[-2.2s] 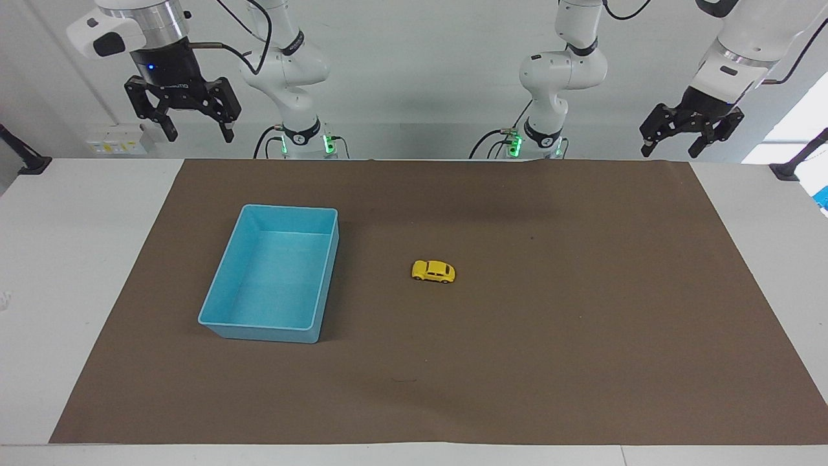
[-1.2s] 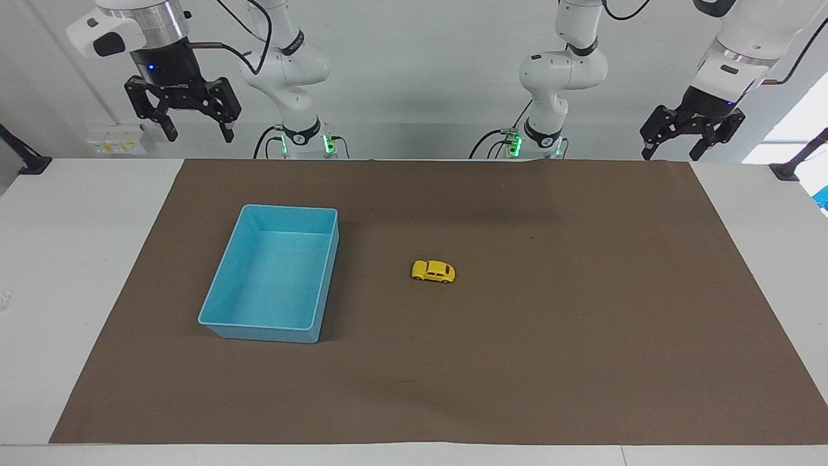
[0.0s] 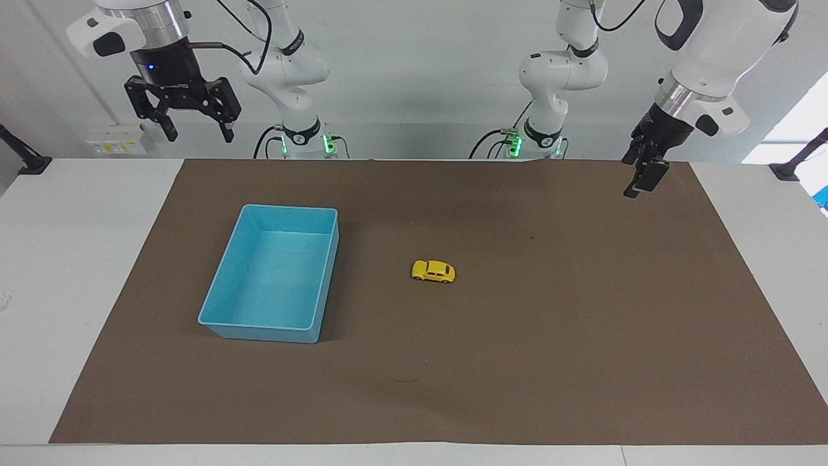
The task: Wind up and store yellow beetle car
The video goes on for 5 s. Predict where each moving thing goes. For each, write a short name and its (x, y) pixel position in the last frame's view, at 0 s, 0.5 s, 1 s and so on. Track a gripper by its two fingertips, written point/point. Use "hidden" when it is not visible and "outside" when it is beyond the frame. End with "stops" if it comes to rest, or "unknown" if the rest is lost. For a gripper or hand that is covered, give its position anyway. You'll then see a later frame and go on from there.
yellow toy beetle car: (433, 271) (433, 271) (433, 271) (433, 271) (433, 271) (433, 271) (433, 271) (434, 272) (443, 274) (464, 276) (471, 276)
robot's left gripper: (631, 194)/(629, 163) (592, 207)/(587, 175) (537, 233)/(529, 200) (486, 251)/(478, 219) (451, 274)/(448, 243) (441, 281)/(439, 252) (439, 281)/(438, 259) (441, 278)/(439, 265) (448, 279)/(445, 266) (475, 281)/(471, 267) (482, 282)/(478, 268)

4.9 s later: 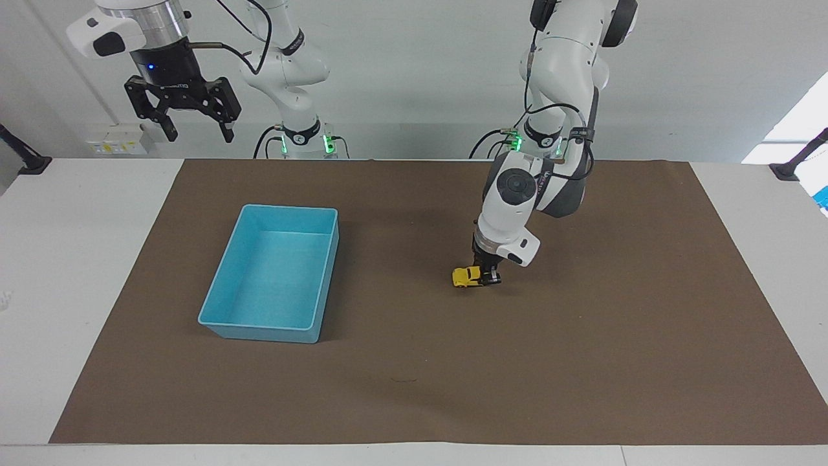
yellow toy beetle car: (474, 276) (466, 276) (417, 277) (355, 278) stops
robot's left gripper: (482, 282)/(478, 268) (490, 289)/(483, 268) (504, 295)/(492, 264) (505, 295)/(493, 264) (526, 285)/(514, 253) (575, 254)/(562, 220) (601, 229)/(588, 196) (605, 221)/(612, 192) (613, 210)/(641, 192) (629, 184)/(667, 178) (644, 163)/(688, 161)
robot's right gripper: (175, 137)/(227, 139) (175, 137)/(227, 139) (175, 137)/(227, 139) (175, 137)/(227, 139) (175, 137)/(227, 139) (173, 135)/(225, 137) (188, 133)/(242, 125) (221, 142)/(266, 120) (264, 184)/(291, 154) (307, 227)/(319, 192) (326, 249)/(332, 214)

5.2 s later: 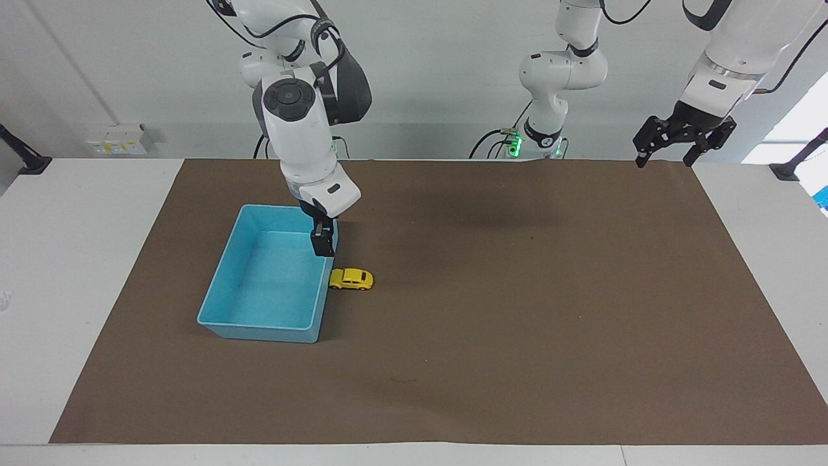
yellow toy beetle car: (351, 278) (351, 278) (351, 278) (351, 278) (351, 279) (352, 280) (357, 277) (355, 265) (336, 256) (309, 256) (289, 254)
robot's right gripper: (329, 254)/(333, 220) (334, 268)/(337, 235) (341, 285)/(343, 254) (348, 296)/(350, 266) (353, 294)/(354, 268) (353, 289)/(353, 275) (364, 285)/(366, 270) (356, 273)/(358, 258) (342, 259)/(346, 244) (301, 266)/(306, 249) (289, 260)/(294, 245)

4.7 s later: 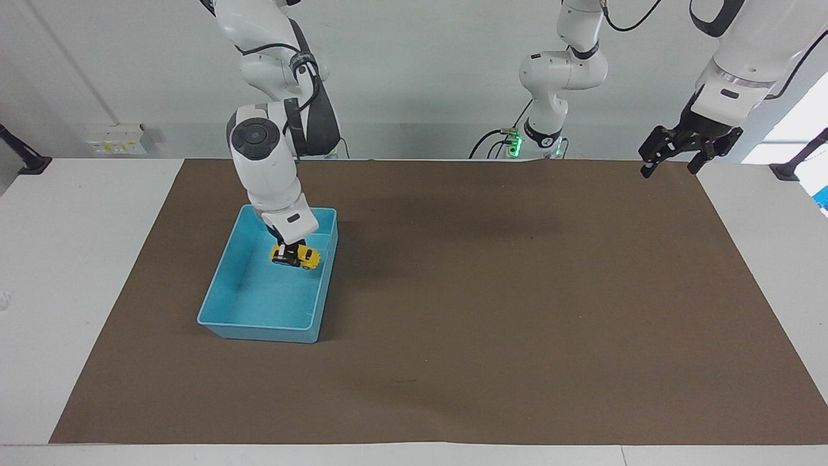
yellow toy beetle car: (296, 255) (285, 254) (279, 258) (280, 263) (279, 267) stops
robot's right gripper: (295, 263)/(300, 247) (281, 260)/(286, 245) (279, 265)/(284, 251) (279, 270)/(283, 256) (279, 274)/(283, 260) (280, 274)/(284, 261) (279, 277)/(286, 256) (276, 279)/(285, 250) (267, 277)/(278, 246) (261, 276)/(275, 245) (237, 278)/(256, 247)

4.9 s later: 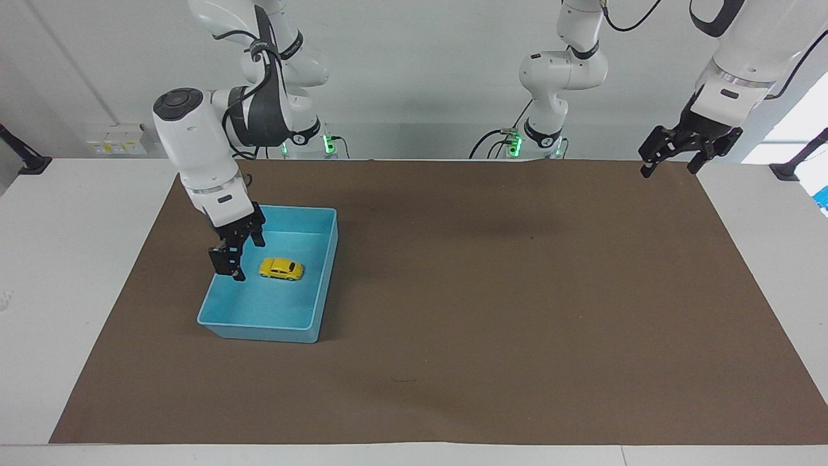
robot's right gripper: (241, 278)/(260, 247) (227, 259)/(249, 229) (207, 253)/(233, 224) (194, 237)/(224, 208) (181, 213)/(229, 190) (191, 185)/(242, 172) (183, 174)/(233, 168) (188, 171)/(237, 169) stops

